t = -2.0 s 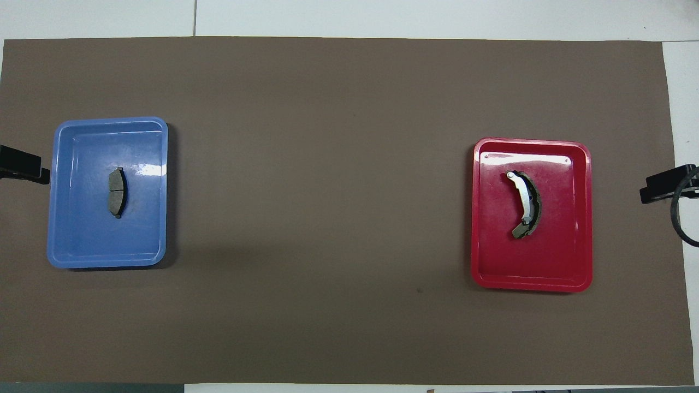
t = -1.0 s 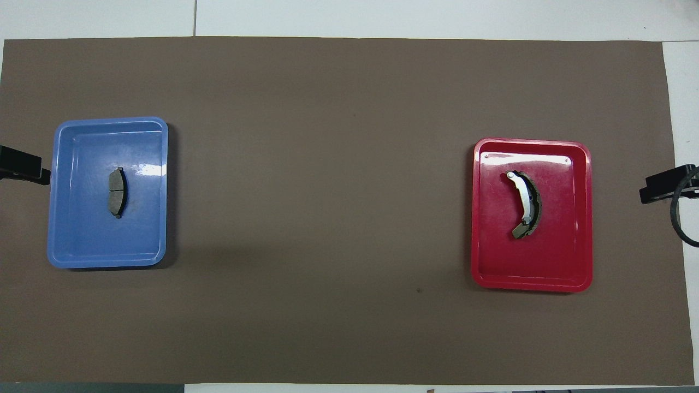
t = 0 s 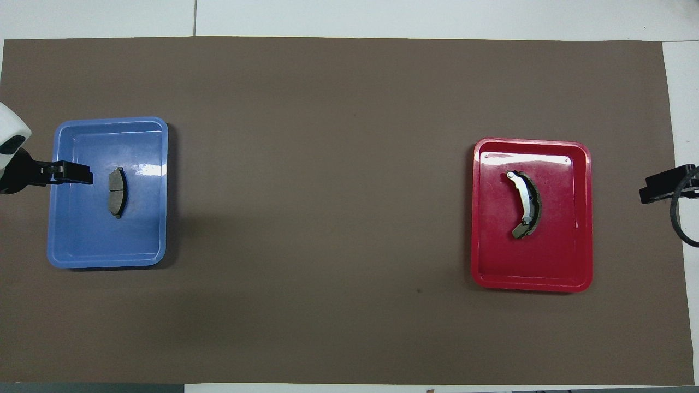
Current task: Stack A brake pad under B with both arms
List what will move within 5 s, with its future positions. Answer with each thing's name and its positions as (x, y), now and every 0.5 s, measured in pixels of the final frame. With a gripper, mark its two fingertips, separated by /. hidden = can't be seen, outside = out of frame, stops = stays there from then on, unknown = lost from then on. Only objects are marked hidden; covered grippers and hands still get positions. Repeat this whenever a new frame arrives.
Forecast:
flat grey brake pad: (117, 192) (117, 192) (117, 192) (117, 192) (114, 192) (169, 181) (271, 191) (310, 199) (320, 200) stops
left gripper: (93, 177)/(85, 177) (130, 176)/(110, 176) (131, 190)/(110, 190) (127, 194)/(109, 193) (124, 193)/(105, 192) (182, 180)/(160, 180) (292, 192)/(267, 192) (326, 201)/(303, 200) (338, 200)/(310, 200) (318, 183)/(294, 182) (214, 158)/(197, 158)

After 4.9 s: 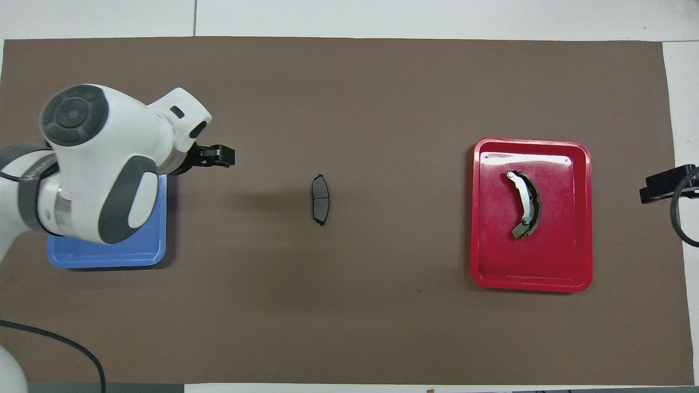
curved brake shoe: (525, 204) (525, 204) (525, 204) (525, 204) (524, 201) (501, 192) hidden hidden hidden hidden (320, 202)
left gripper: (234, 157)/(216, 157) (133, 161)/(122, 160) (71, 168)/(64, 168) (51, 177)/(46, 177) (53, 180)/(48, 180) stops
right gripper: (640, 195)/(647, 193) (589, 191)/(602, 190) (529, 197)/(553, 196) (518, 202)/(542, 202) (519, 199)/(541, 199) (496, 188)/(518, 188) (369, 193)/(394, 193) (314, 203)/(337, 203) (309, 204)/(331, 204) (306, 202)/(335, 202) (301, 191)/(331, 191)

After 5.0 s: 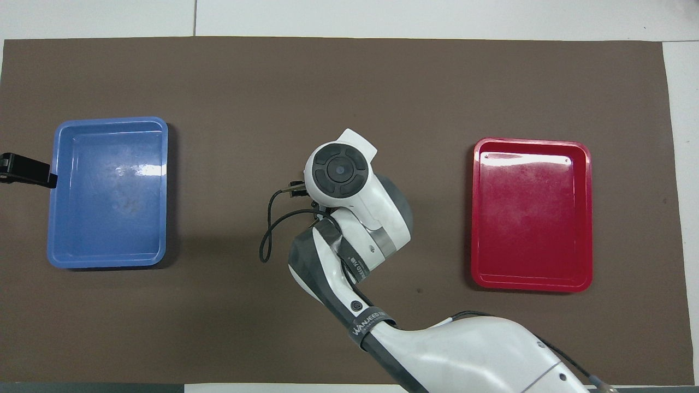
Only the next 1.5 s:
right gripper: (300, 190)/(331, 190) (470, 158)/(493, 158) (621, 198)/(631, 194) (641, 202)/(650, 200)

